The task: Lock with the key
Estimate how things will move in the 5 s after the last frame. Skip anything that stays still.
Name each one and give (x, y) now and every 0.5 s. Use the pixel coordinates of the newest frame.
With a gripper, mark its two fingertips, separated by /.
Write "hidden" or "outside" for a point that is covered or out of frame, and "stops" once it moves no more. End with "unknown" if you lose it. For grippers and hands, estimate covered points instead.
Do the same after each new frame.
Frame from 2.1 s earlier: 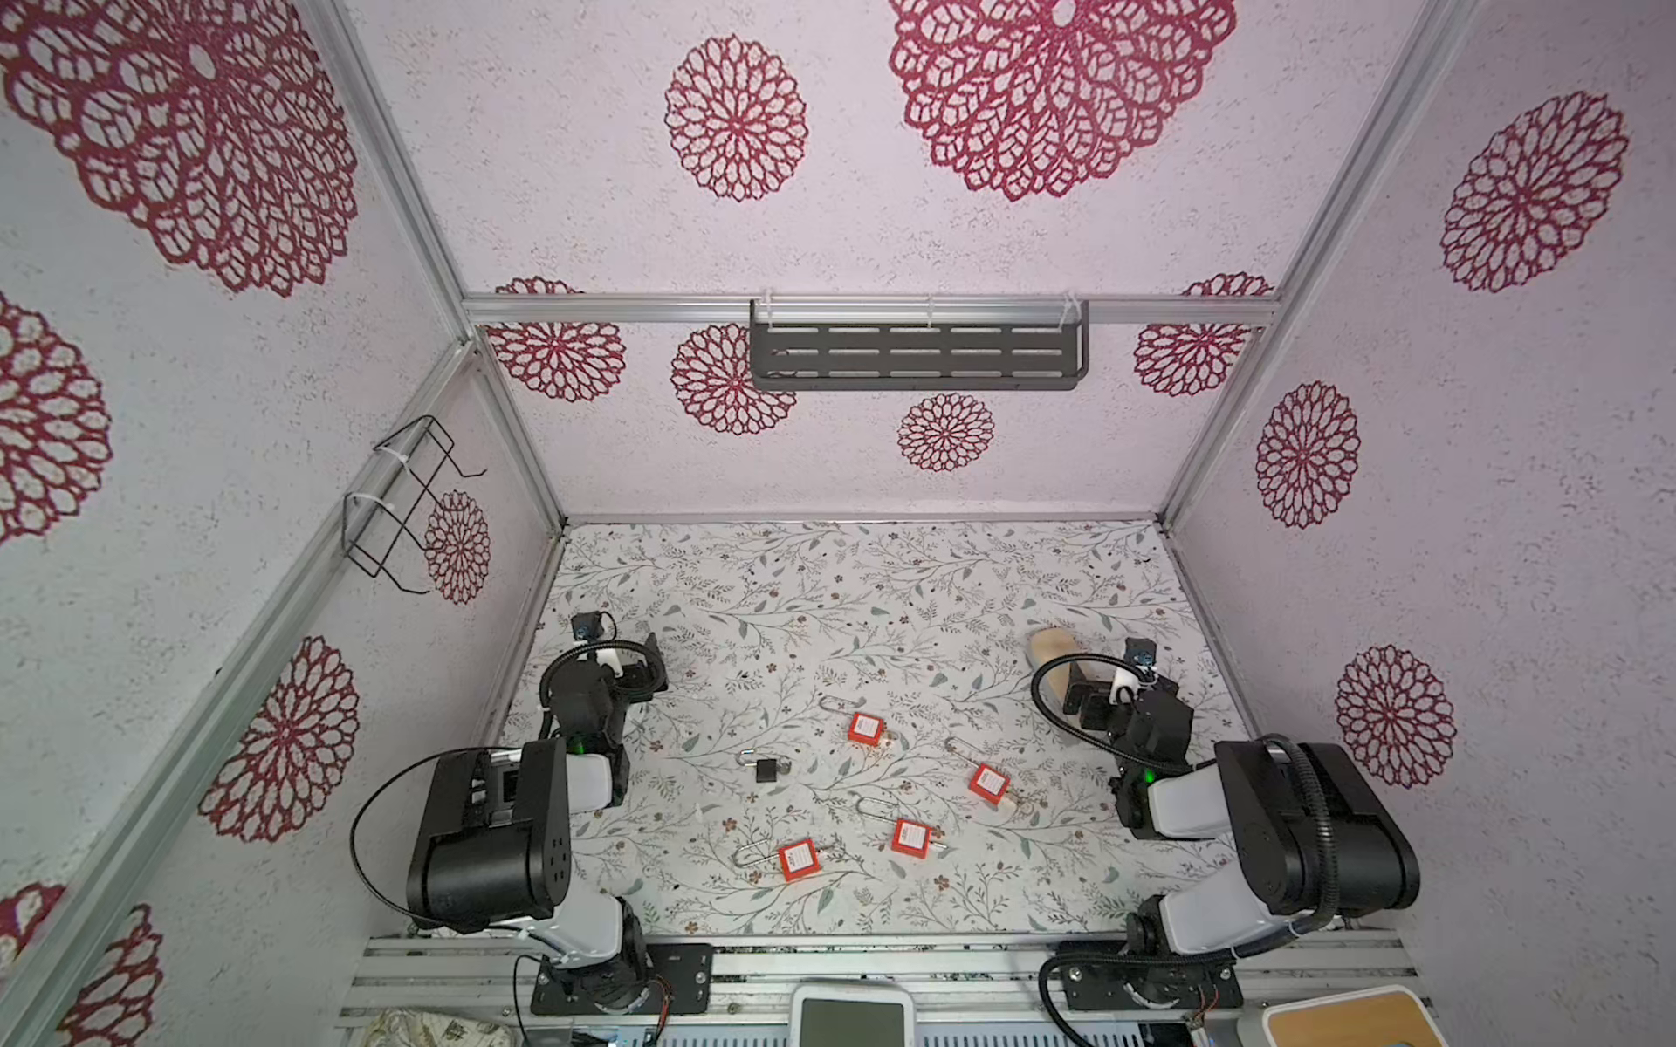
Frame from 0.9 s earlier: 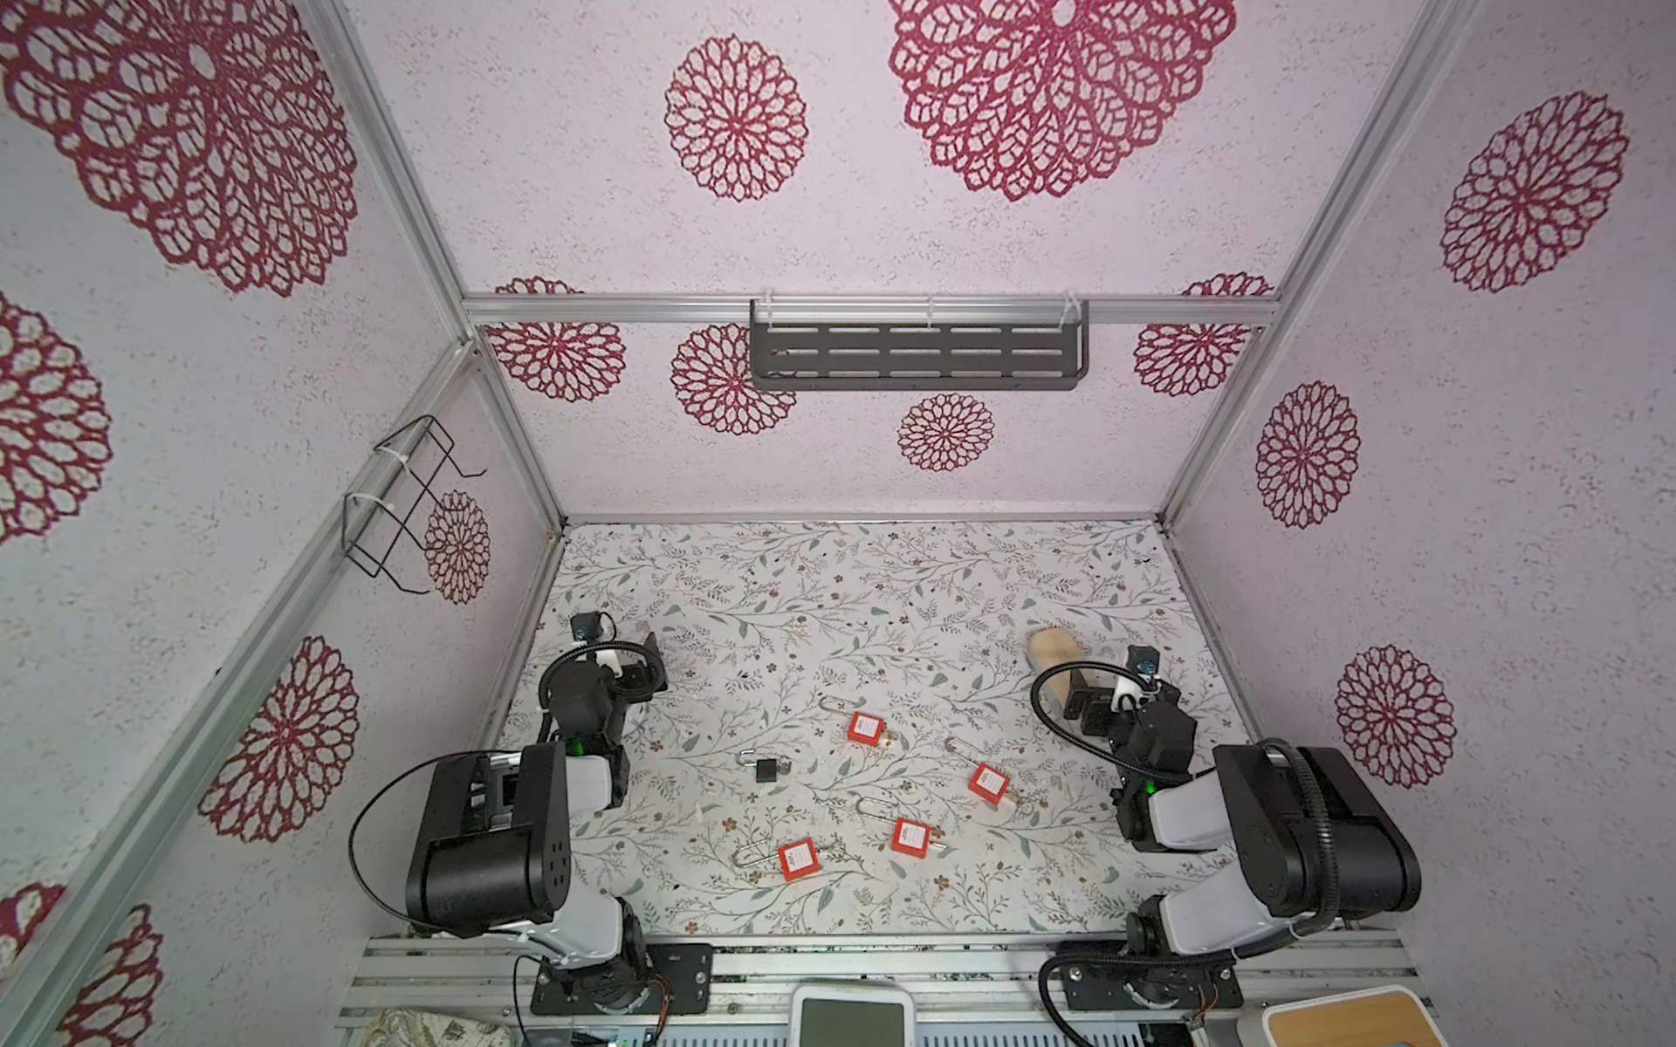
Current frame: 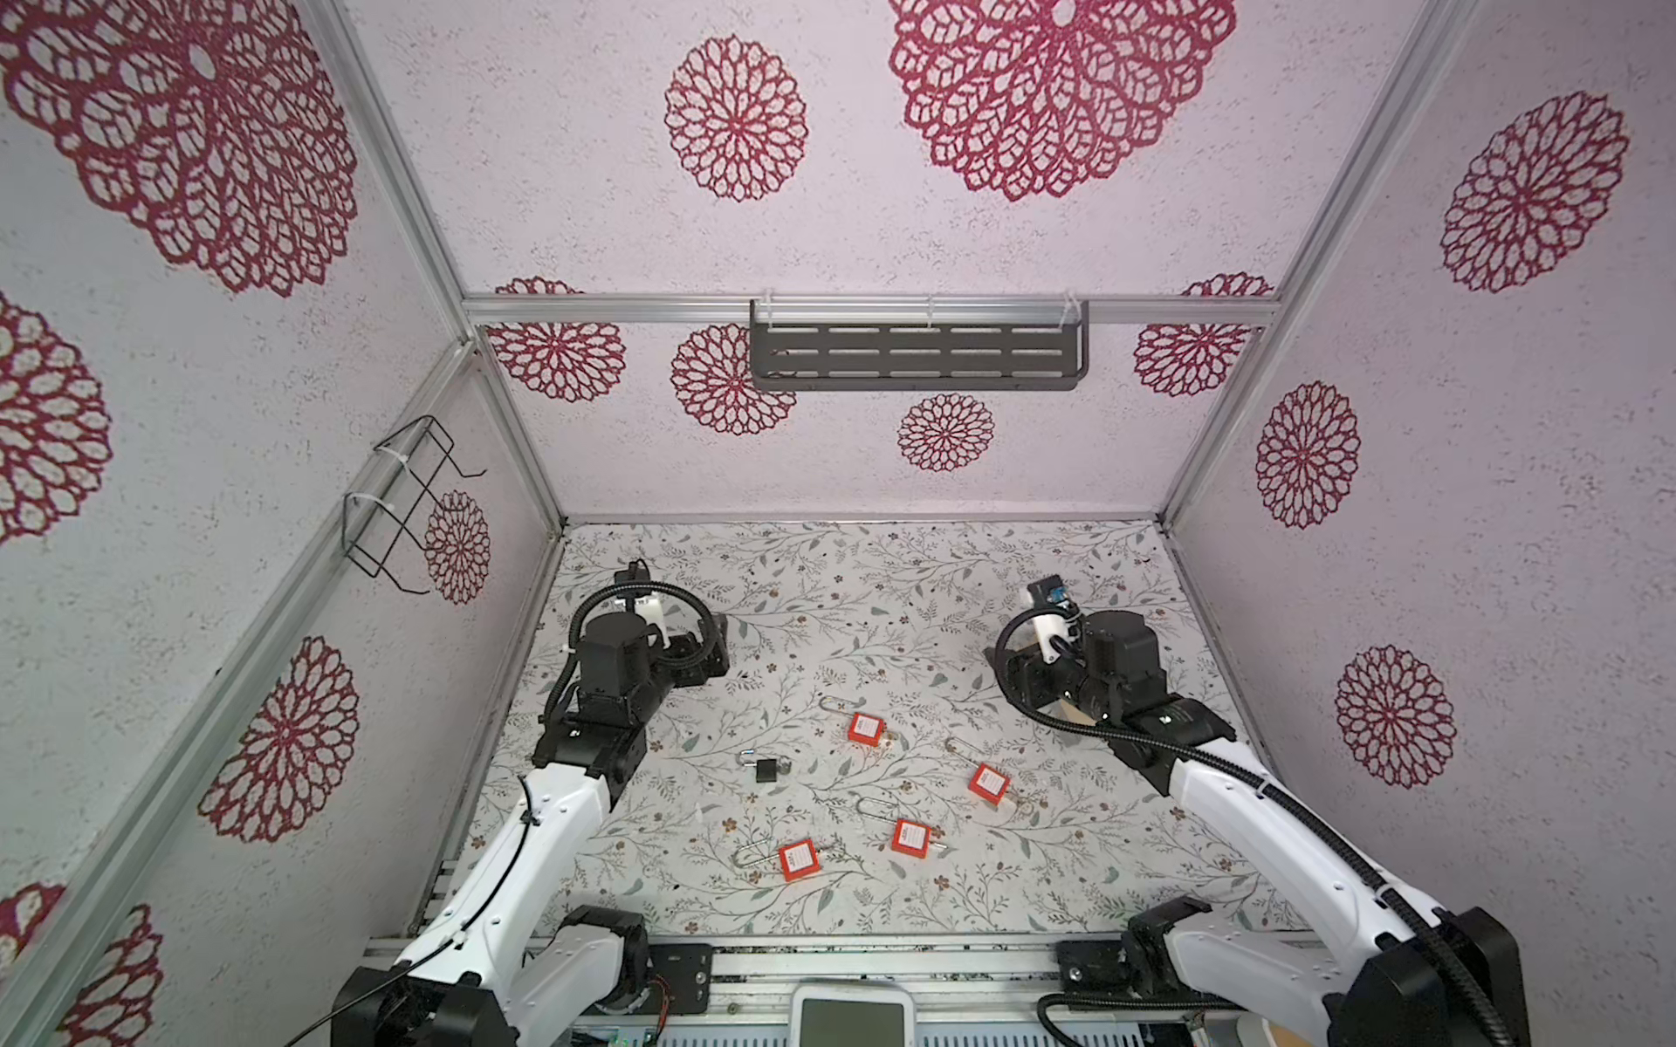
red padlock: (985, 780) (985, 780) (985, 780) (985, 780) (985, 780) (985, 780) (953, 707) (946, 702) stops
robot's left gripper: (656, 628)/(720, 618) (673, 639)/(738, 635) (679, 642)/(743, 639) (683, 643)/(747, 641) (683, 645)/(747, 644) (683, 647)/(747, 646) (717, 641)/(777, 669) (812, 607)/(843, 663) (873, 639)/(884, 681) (890, 660)/(895, 688) (895, 673)/(897, 684)
robot's right gripper: (990, 652)/(1040, 632) (991, 739)/(1014, 709) (994, 773)/(1012, 743) (981, 794)/(1000, 760) (983, 794)/(998, 766) (983, 790)/(993, 772) (959, 727)/(969, 705) (954, 720)/(959, 694) (944, 713)/(948, 685) stops

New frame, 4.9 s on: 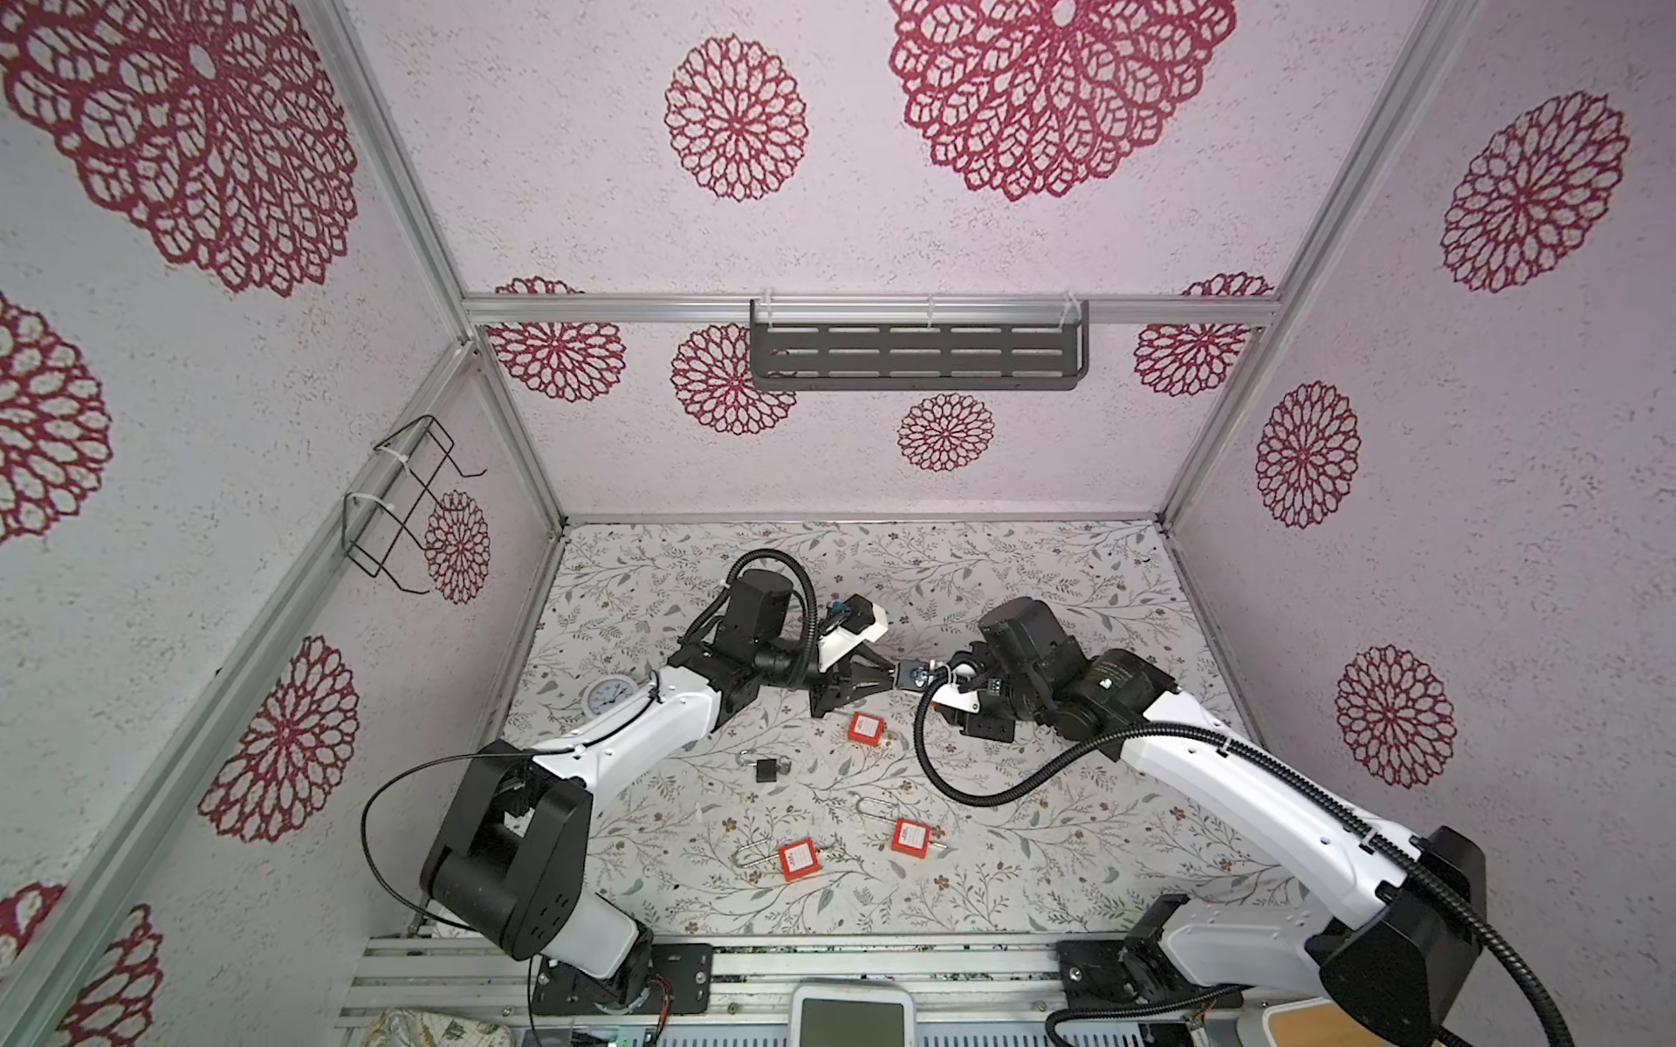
robot's right gripper: (940, 706)/(943, 677) (939, 703)/(943, 674) (948, 726)/(961, 665) (977, 708)/(992, 664) (953, 710)/(962, 676) (948, 699)/(952, 680) (949, 701)/(952, 686) stops

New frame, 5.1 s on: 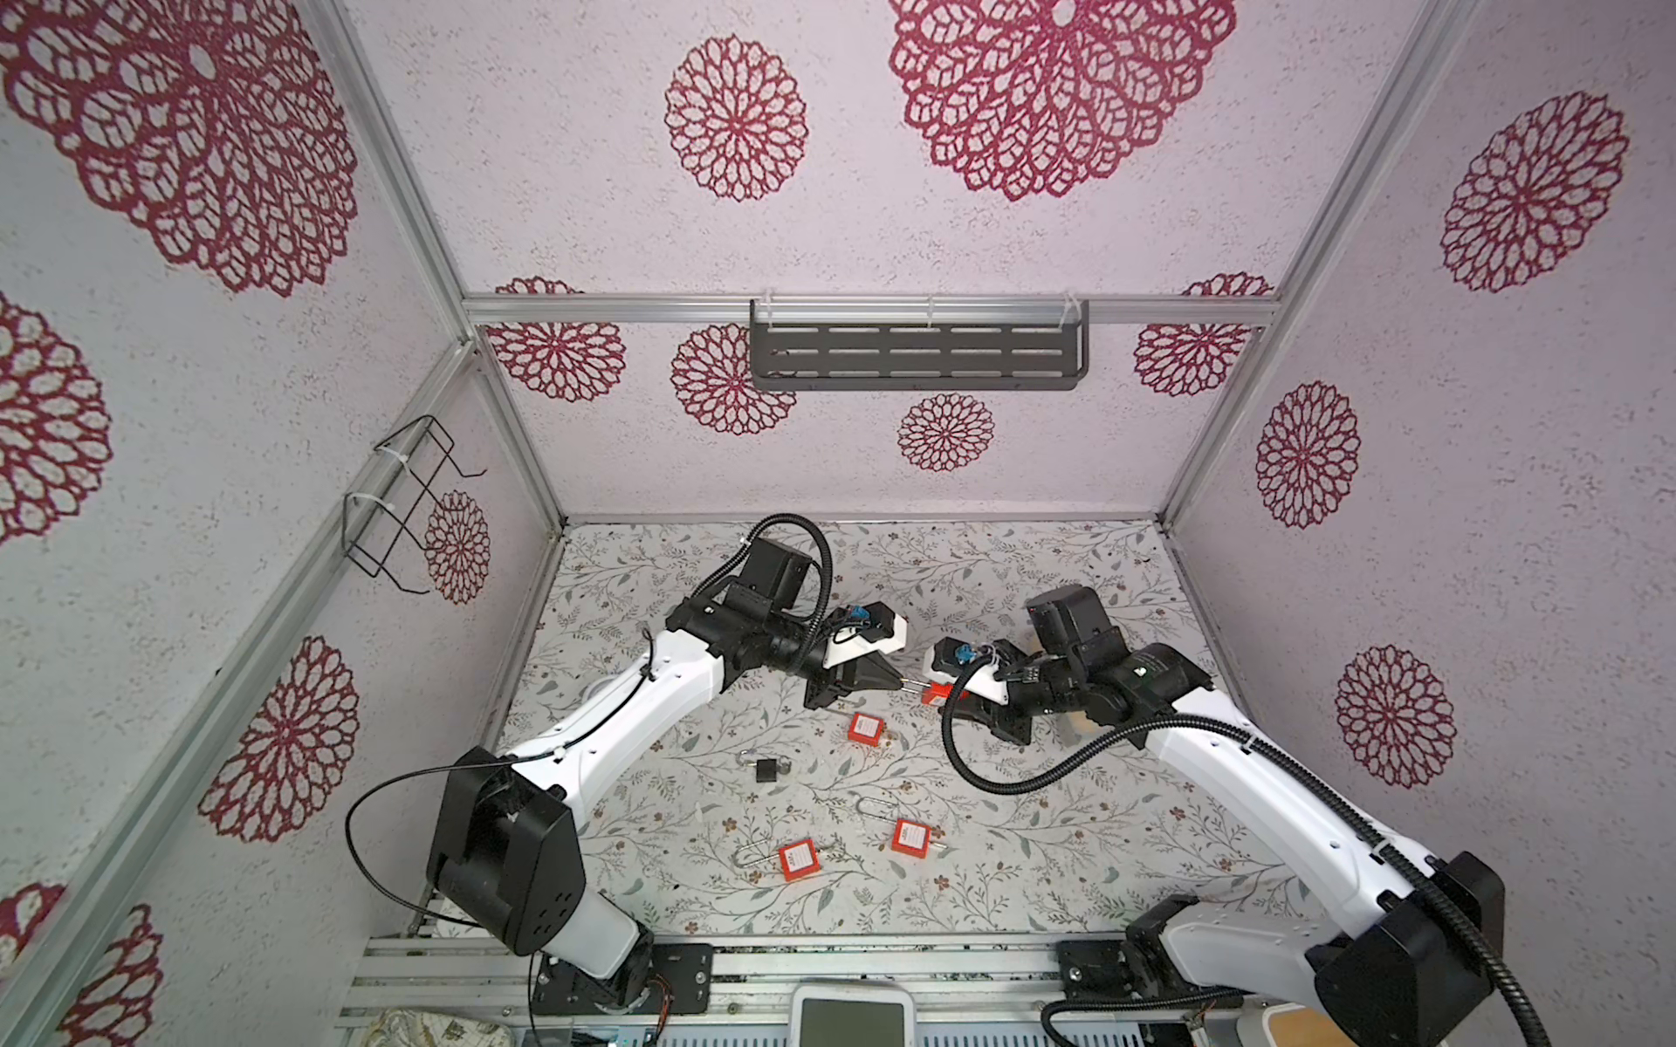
robot's right gripper: (940, 710)/(942, 695) (933, 707)/(934, 692) (934, 706)/(935, 691) (934, 706)/(935, 690) (934, 706)/(935, 691) (935, 713)/(937, 694) (972, 711)/(986, 657) (975, 709)/(985, 674) (964, 713)/(970, 687) stops

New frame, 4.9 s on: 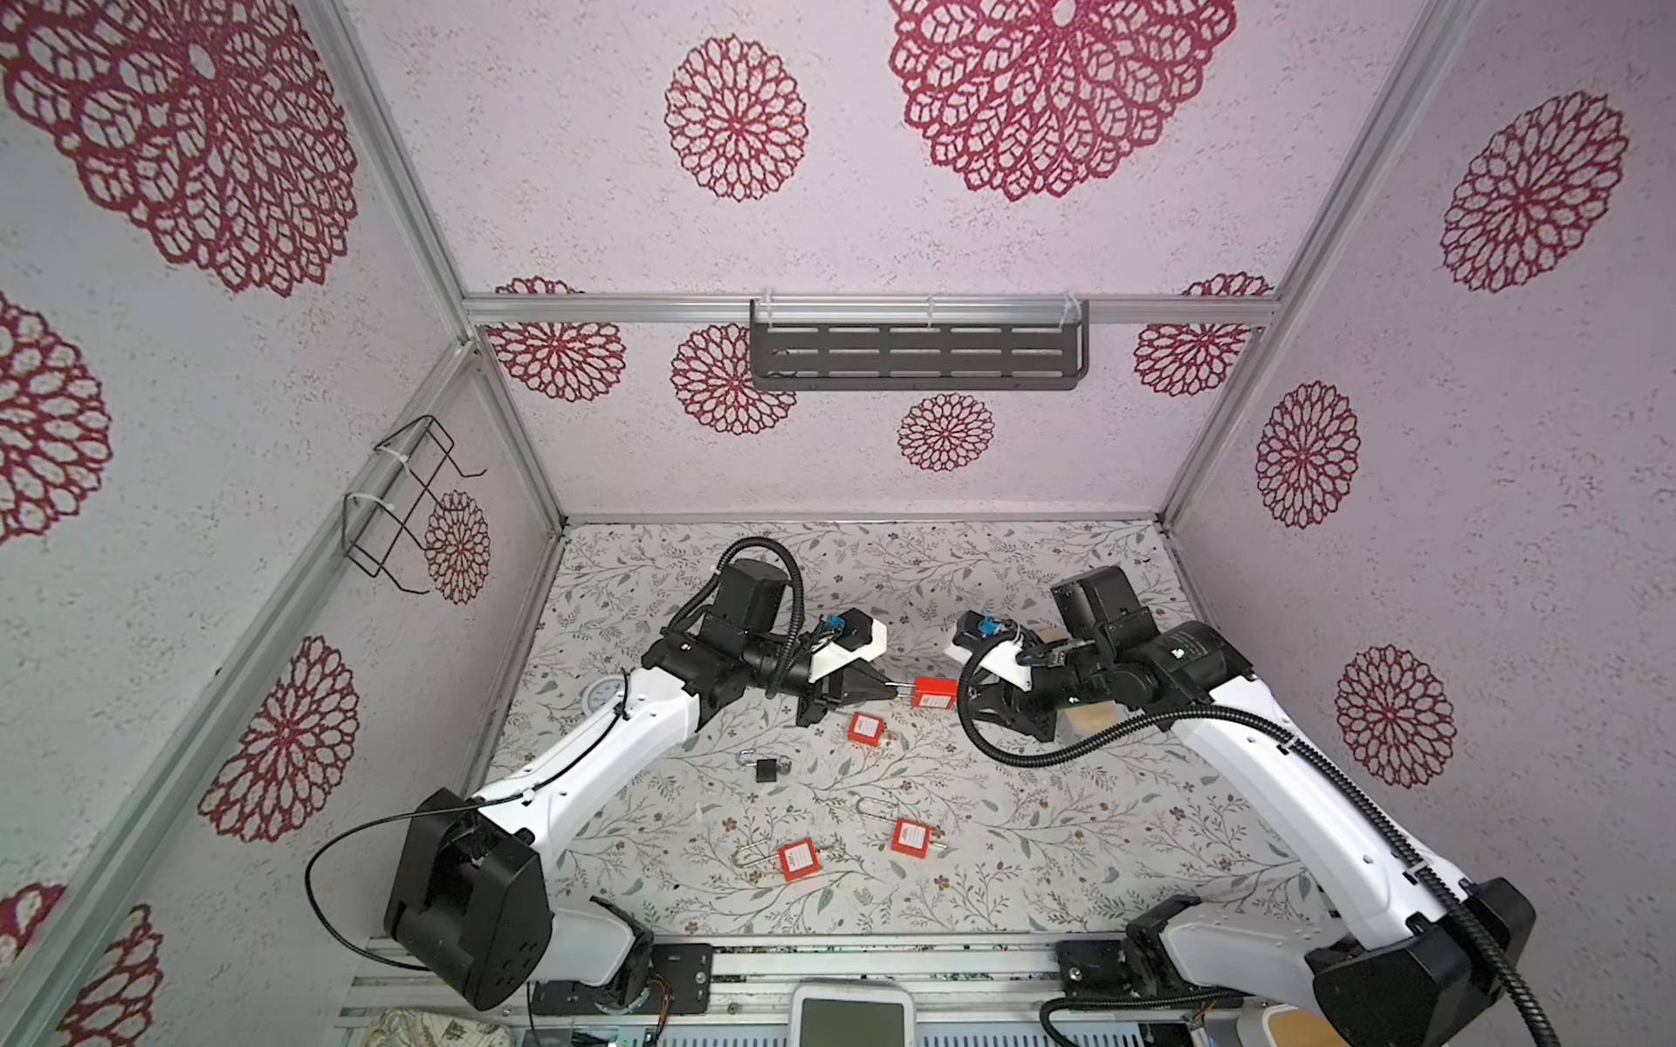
red padlock: (930, 691) (935, 691) (935, 693) (931, 698) (924, 699) (916, 699) (909, 699) (892, 697) (880, 693) (887, 675) (919, 694)
robot's left gripper: (895, 690)/(895, 694) (899, 687)/(899, 691) (899, 690)/(899, 693) (896, 694)/(896, 698) (887, 691)/(887, 695) (879, 696)/(879, 700) (870, 693)/(869, 697) (856, 688)/(856, 692) (841, 693)/(841, 697) (855, 663)/(855, 666) (894, 677)/(894, 680)
robot's right gripper: (962, 710)/(967, 689) (968, 703)/(976, 673) (966, 702)/(971, 679) (965, 705)/(967, 695) (963, 708)/(963, 706) (955, 714)/(955, 712) (957, 710)/(957, 709) (968, 716)/(969, 714) (969, 713)/(970, 712) (984, 697)/(985, 696) (1022, 685)/(1024, 685)

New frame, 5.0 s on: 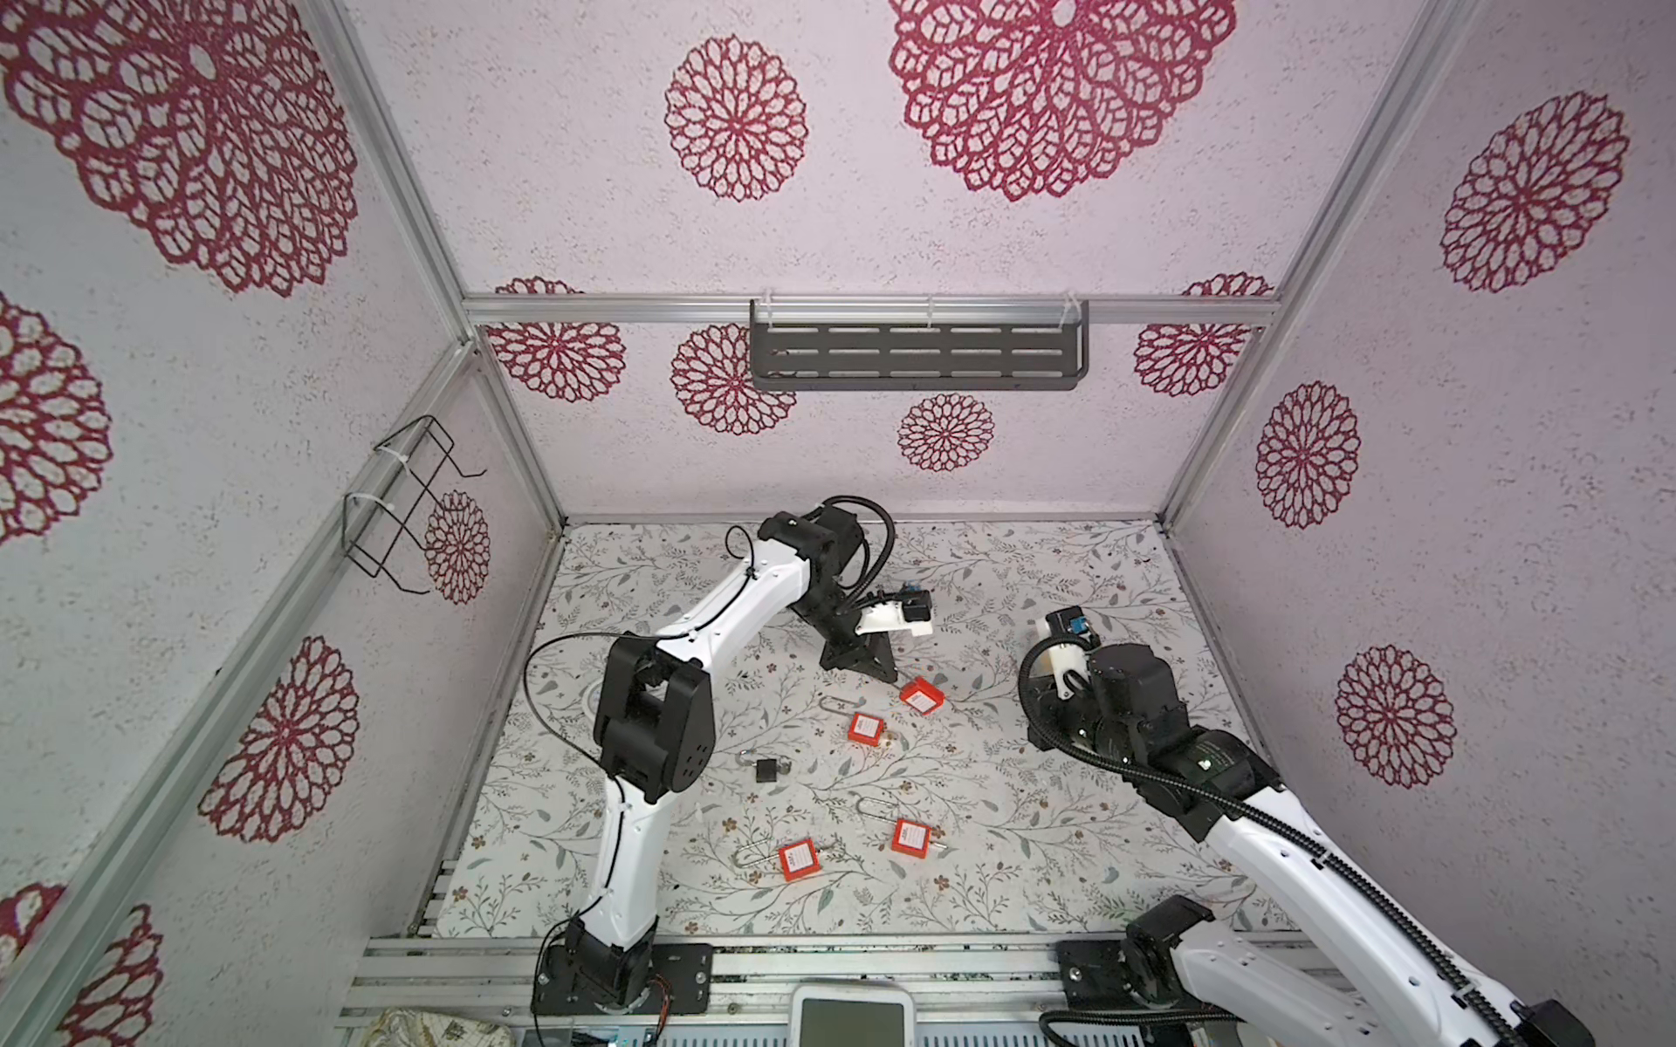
red padlock: (919, 694) (927, 715) (922, 732) stops
robot's left gripper: (894, 677)/(894, 680) (907, 699)/(907, 701) (903, 716)/(903, 718) (908, 720)/(908, 723) (913, 710)/(914, 717) (927, 701)/(928, 709) (928, 670)/(931, 678) (858, 614)/(866, 624) (792, 611)/(805, 621) (777, 604)/(792, 612) (763, 615)/(781, 624)
robot's right gripper: (1022, 685)/(1024, 685) (1033, 696)/(1035, 696) (1030, 708)/(1032, 707) (1027, 712)/(1028, 711) (1023, 714)/(1024, 713) (1023, 714)/(1024, 714) (1021, 715)/(1022, 715) (985, 722)/(985, 722) (959, 723)/(960, 723) (952, 727)/(957, 727) (948, 697)/(974, 689)

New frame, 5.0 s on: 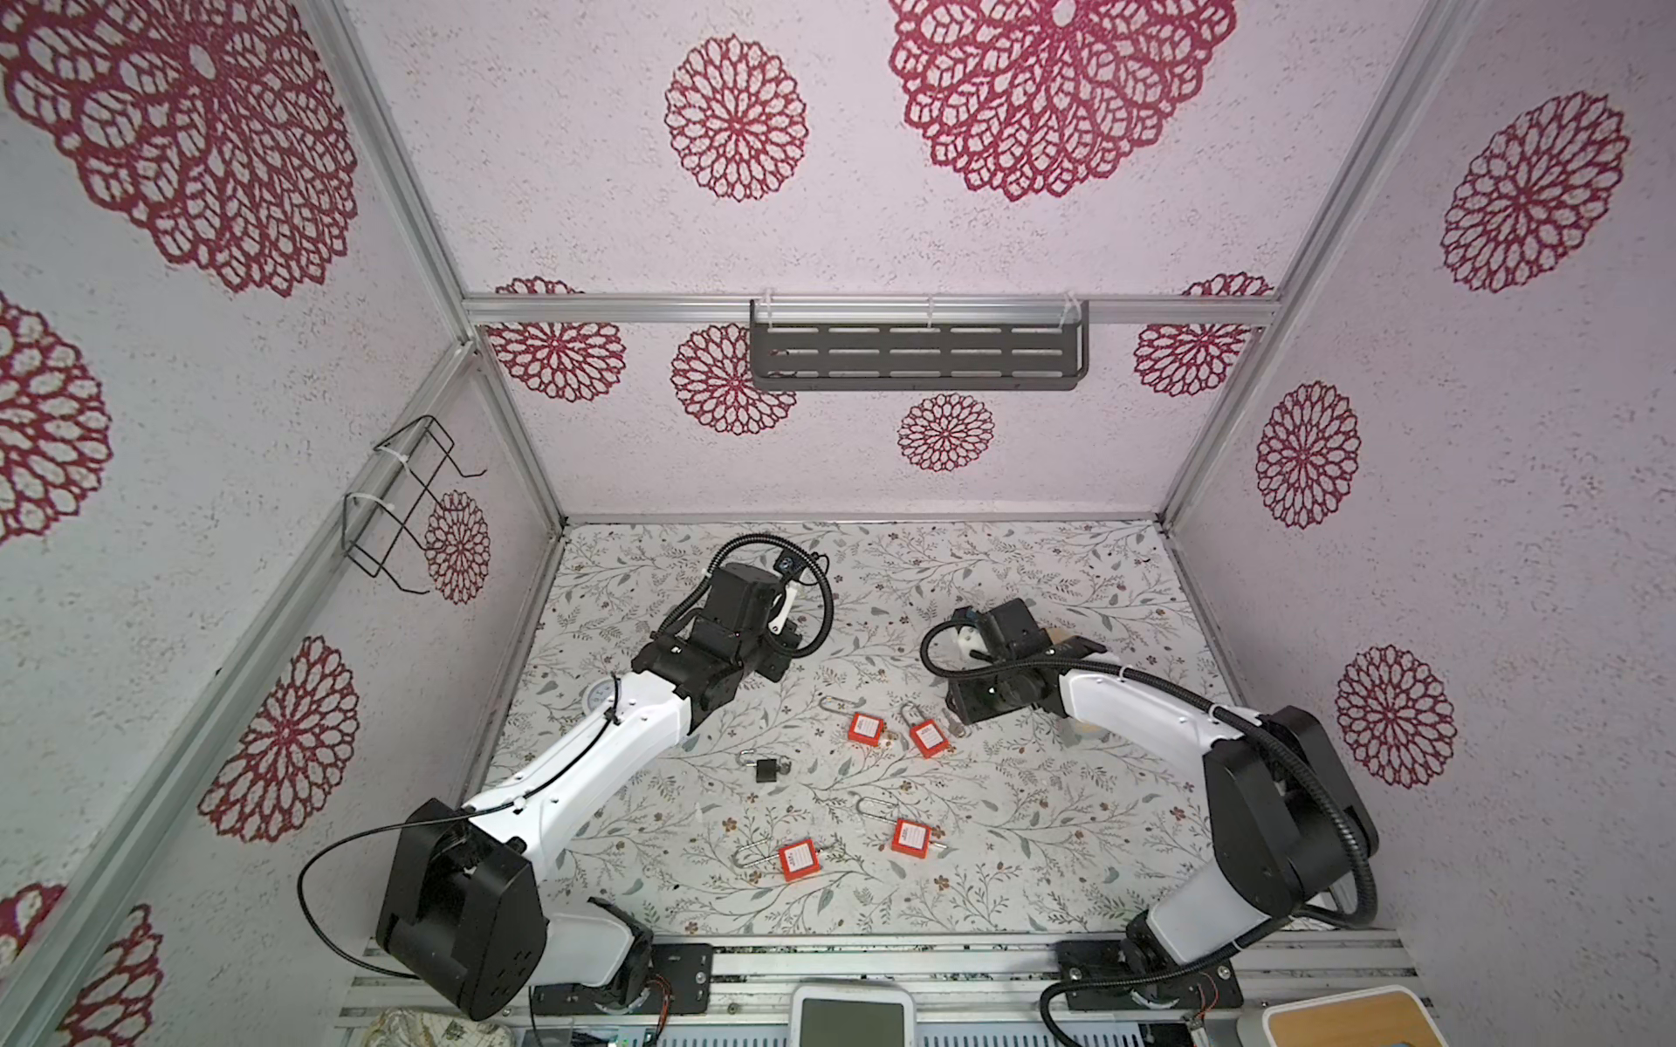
red padlock: (864, 728) (864, 728) (864, 728) (864, 728) (864, 728) (864, 725) (857, 681) (863, 679) stops
robot's left gripper: (765, 615)/(783, 625) (721, 625)/(738, 628) (740, 638)/(755, 640) (748, 642)/(761, 645) (751, 644)/(763, 646) (750, 641)/(762, 645) (774, 651)/(785, 669) (802, 641)/(809, 669) (813, 652)/(818, 674) (819, 653)/(822, 666) (824, 663)/(825, 666)
robot's right gripper: (950, 703)/(974, 695) (874, 702)/(900, 678) (858, 727)/(877, 695) (858, 740)/(876, 707) (862, 743)/(875, 717) (866, 739)/(874, 719) (861, 694)/(866, 669) (874, 693)/(880, 666) stops

